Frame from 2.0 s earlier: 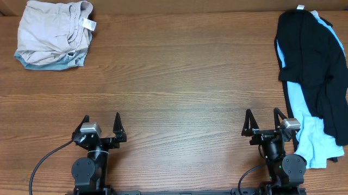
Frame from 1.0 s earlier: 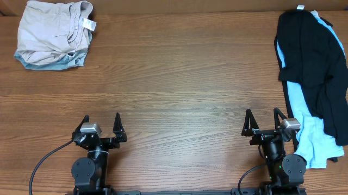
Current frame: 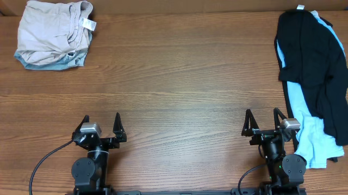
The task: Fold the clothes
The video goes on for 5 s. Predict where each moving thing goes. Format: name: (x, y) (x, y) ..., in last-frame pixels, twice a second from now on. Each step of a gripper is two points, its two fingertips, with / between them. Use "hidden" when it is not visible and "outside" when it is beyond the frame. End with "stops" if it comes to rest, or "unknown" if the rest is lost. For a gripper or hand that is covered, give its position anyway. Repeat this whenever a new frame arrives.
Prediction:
robot's left gripper: (89, 117)/(117, 114) (89, 117)/(117, 114) (89, 117)/(117, 114) (89, 117)/(117, 114) (89, 117)/(117, 114) (89, 117)/(117, 114) (89, 117)/(117, 114) (89, 117)/(117, 114) (89, 117)/(117, 114) (89, 110)/(118, 111) (58, 97)/(100, 99)
robot's right gripper: (248, 110)/(275, 109) (248, 110)/(275, 109) (248, 110)/(274, 109) (248, 110)/(275, 109) (248, 110)/(274, 109) (248, 110)/(275, 109) (248, 110)/(274, 109) (248, 110)/(274, 109) (248, 110)/(275, 109) (253, 107)/(281, 105) (292, 96)/(338, 92)

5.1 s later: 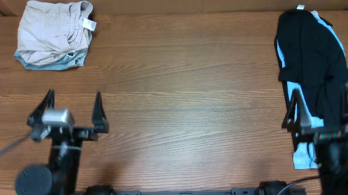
black t-shirt: (315, 68) (315, 68) (315, 68) (315, 68) (315, 67) (315, 67) (275, 76) (203, 103) (199, 102) stops
robot's left gripper: (54, 89)/(97, 90) (62, 57)/(100, 57) (81, 60)/(112, 60) (84, 61)/(114, 60) (84, 59)/(114, 58) (76, 45)/(108, 44) (37, 35)/(74, 31) (14, 43)/(52, 35) (47, 33)/(81, 32) (146, 40)/(166, 53) (176, 60)/(192, 77)
robot's right gripper: (295, 86)/(342, 83) (273, 43)/(312, 43) (298, 26)/(327, 37) (334, 56)/outside (328, 74)/(328, 75) (338, 52)/(338, 53) (234, 37)/(234, 37) (141, 92)/(150, 88) (209, 69)/(227, 71) (245, 60)/(268, 68) (242, 66)/(264, 73)

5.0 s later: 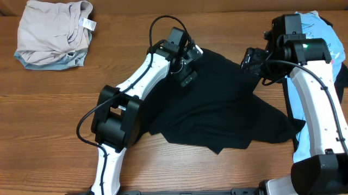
black t-shirt: (199, 102) (198, 102) (159, 97) (157, 98) (154, 99) (149, 101) (148, 101) (148, 101) (148, 99) (152, 96) (159, 90)
robot's left gripper: (176, 60)/(192, 77) (157, 65)/(176, 78) (104, 81)/(128, 85) (101, 74)/(126, 79) (148, 24)/(171, 33) (185, 50)/(204, 61) (183, 53)/(197, 59) (184, 54)/(187, 55) (182, 29)/(186, 31) (170, 28)/(170, 28) (146, 14)/(146, 14)
robot's right gripper: (242, 66)/(264, 73) (239, 82)/(260, 89) (236, 80)/(257, 87) (226, 84)/(246, 90) (236, 77)/(255, 84) (251, 76)/(270, 84) (251, 73)/(270, 82) (251, 71)/(269, 80) (247, 70)/(264, 77) (245, 78)/(255, 83) (253, 76)/(253, 76)

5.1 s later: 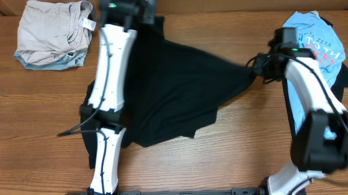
black t-shirt: (160, 89) (165, 106) (170, 122) (178, 128) (192, 93) (184, 84) (183, 94) (181, 98) stops
robot's left gripper: (136, 8)/(136, 8) outside outside outside (48, 9)/(48, 9) (96, 13)/(96, 13) (104, 41)/(104, 41) (107, 62)/(107, 62) (101, 77)/(118, 75) (95, 55)/(118, 52) (95, 42)/(127, 42)
robot's right gripper: (258, 70)/(259, 70) (316, 44)/(316, 44) outside outside (306, 39)/(306, 39) (273, 38)/(273, 38) (271, 60)/(271, 60) (264, 77)/(265, 77) (258, 80)/(272, 86) (267, 61)/(283, 68) (288, 85)/(309, 97)

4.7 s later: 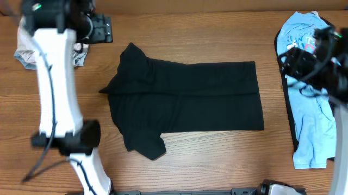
black t-shirt: (180, 98) (180, 98) (180, 98) (180, 98) (181, 97) (183, 96) (184, 94) (184, 94) (188, 99) (186, 93) (184, 90)
robot's left gripper: (84, 37)/(111, 34) (106, 72)/(136, 70) (133, 134)/(152, 130) (143, 154)/(153, 151) (146, 157)/(155, 155) (139, 143)/(139, 143) (137, 128)/(137, 128) (136, 126)/(136, 126) (132, 124)/(132, 124) (134, 103)/(135, 103) (141, 81)/(143, 81)
robot's right gripper: (279, 60)/(298, 68) (289, 95)/(311, 109) (278, 98)/(297, 112) (274, 94)/(294, 108) (270, 93)/(289, 107) (263, 112)/(278, 122) (255, 121)/(266, 129) (251, 126)/(257, 131) (256, 138)/(256, 138) (257, 122)/(257, 122) (258, 97)/(258, 98)

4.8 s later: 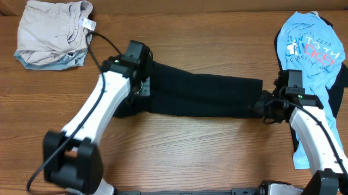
robot's left gripper: (137, 91)/(137, 91) (132, 74)/(156, 74) (106, 55)/(132, 50) (95, 50)/(122, 45) (95, 52)/(122, 47) (95, 55)/(122, 50) (95, 55)/(122, 50) (110, 62)/(136, 60) (141, 76)/(161, 78) (157, 80)/(173, 82) (157, 85)/(157, 85)
robot's right gripper: (258, 106)/(258, 106) (250, 95)/(261, 102) (254, 98)/(268, 105) (251, 98)/(255, 100) (282, 101)/(282, 101) (246, 86)/(247, 86) (202, 91)/(212, 93) (213, 71)/(231, 75) (224, 73)/(244, 78) (223, 73)/(244, 77) (226, 80)/(234, 82)

